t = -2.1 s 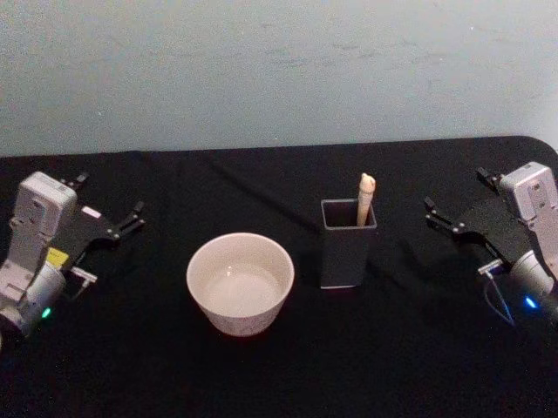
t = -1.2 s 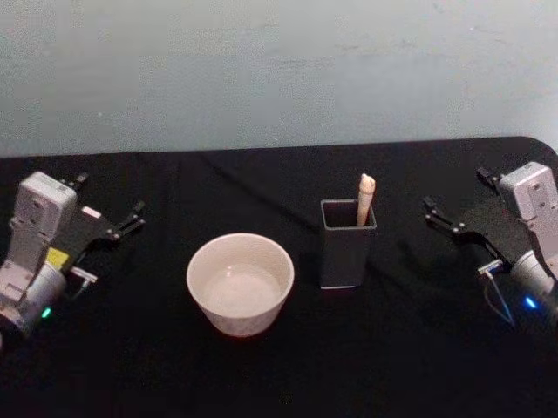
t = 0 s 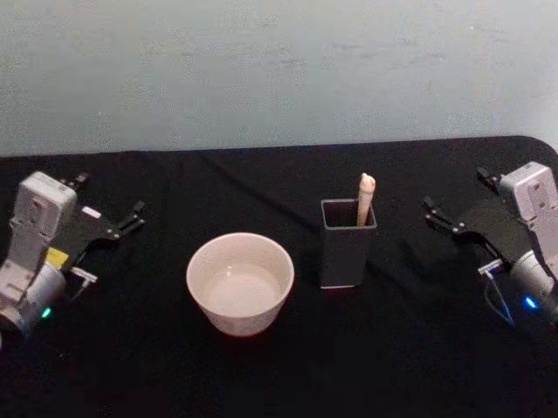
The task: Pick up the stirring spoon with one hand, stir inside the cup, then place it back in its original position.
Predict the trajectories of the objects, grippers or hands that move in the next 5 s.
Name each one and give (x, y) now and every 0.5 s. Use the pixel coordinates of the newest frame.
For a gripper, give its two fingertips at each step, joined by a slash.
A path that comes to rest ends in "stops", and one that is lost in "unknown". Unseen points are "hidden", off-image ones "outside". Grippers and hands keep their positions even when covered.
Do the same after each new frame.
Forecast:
metal spoon with cream handle: (361, 224) (361, 224) (361, 224) (361, 224) (361, 224) (361, 224) (361, 224) (361, 224) (359, 218) (344, 185) (320, 138)
robot's right gripper: (431, 202)/(481, 174) (431, 202)/(481, 174) (412, 207)/(459, 179) (378, 218)/(421, 190) (350, 208)/(391, 182) (338, 197)/(379, 171) (339, 195)/(378, 171) (348, 189)/(370, 176) (355, 186)/(365, 180) (352, 132)/(361, 126) (330, 81)/(339, 74)

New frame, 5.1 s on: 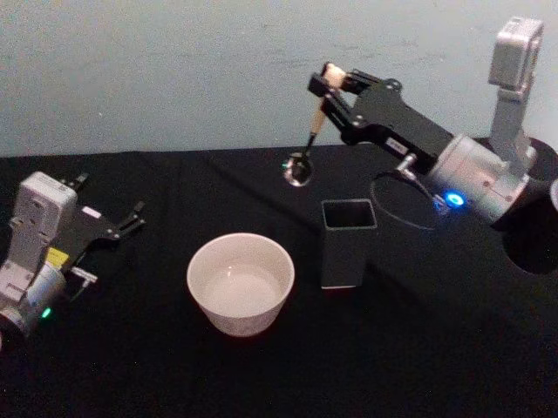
metal spoon with cream handle: (315, 128) (267, 157) (249, 203) (244, 218) (238, 234) (237, 244) (252, 240) (260, 259) (258, 256) (254, 247) (250, 238)
robot's right gripper: (319, 80)/(328, 72) (253, 112)/(260, 103) (241, 164)/(247, 153) (232, 187)/(237, 176) (225, 202)/(231, 191) (223, 214)/(229, 203) (239, 205)/(244, 194) (251, 229)/(256, 217) (218, 238)/(223, 226) (217, 211)/(223, 200) (232, 206)/(238, 194)

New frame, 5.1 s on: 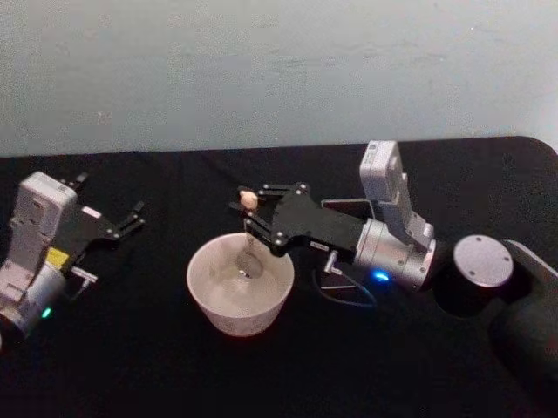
metal spoon with cream handle: (249, 236) (244, 254) (236, 265) (225, 246) (240, 245) (255, 244) (246, 267) (226, 259) (238, 247) (251, 244) (252, 262)
robot's right gripper: (235, 205)/(241, 194) (248, 221)/(254, 210) (216, 239)/(221, 227) (210, 212)/(216, 201) (222, 210)/(228, 199) (239, 211)/(245, 200) (232, 242)/(237, 230) (204, 235)/(209, 223) (223, 214)/(229, 203) (233, 212)/(239, 201) (243, 231)/(249, 219)

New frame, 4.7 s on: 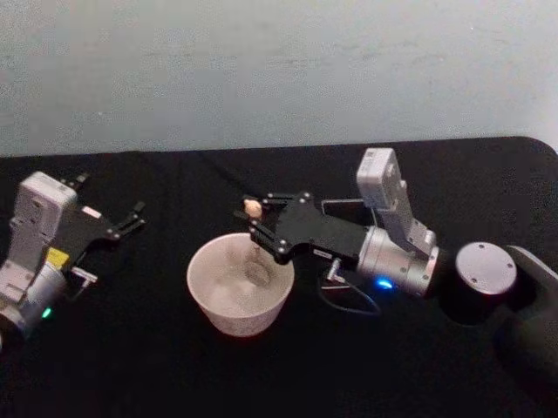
metal spoon with cream handle: (255, 244) (251, 272) (219, 260) (234, 242) (238, 241) (240, 232) (257, 167) (312, 136) (345, 155) (352, 174) (352, 190)
robot's right gripper: (240, 214)/(246, 203) (234, 244)/(240, 232) (197, 232)/(203, 220) (217, 211)/(223, 200) (221, 212)/(227, 201) (223, 201)/(230, 191) (246, 126)/(254, 115) (302, 92)/(312, 81) (339, 113)/(349, 104) (345, 131)/(355, 122) (347, 150)/(358, 143)

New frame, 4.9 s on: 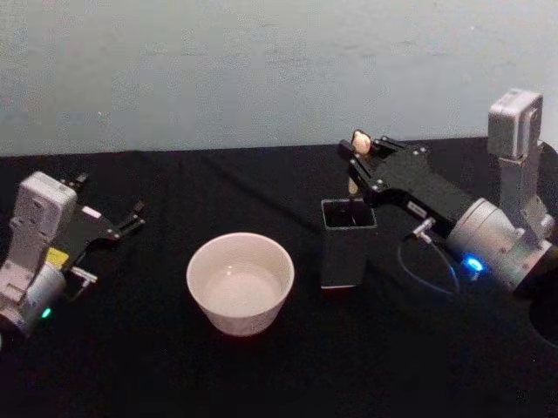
metal spoon with cream handle: (352, 187) (350, 208) (350, 218) (349, 228) (348, 229) (355, 226) stops
robot's right gripper: (347, 146)/(357, 139) (348, 169)/(358, 163) (349, 184)/(359, 179) (348, 191)/(358, 186) (345, 192)/(358, 185) (333, 196)/(368, 178) (331, 180)/(376, 157) (391, 110)/(446, 89) (385, 190)/(434, 170) (382, 201)/(430, 181) (382, 200)/(430, 180)

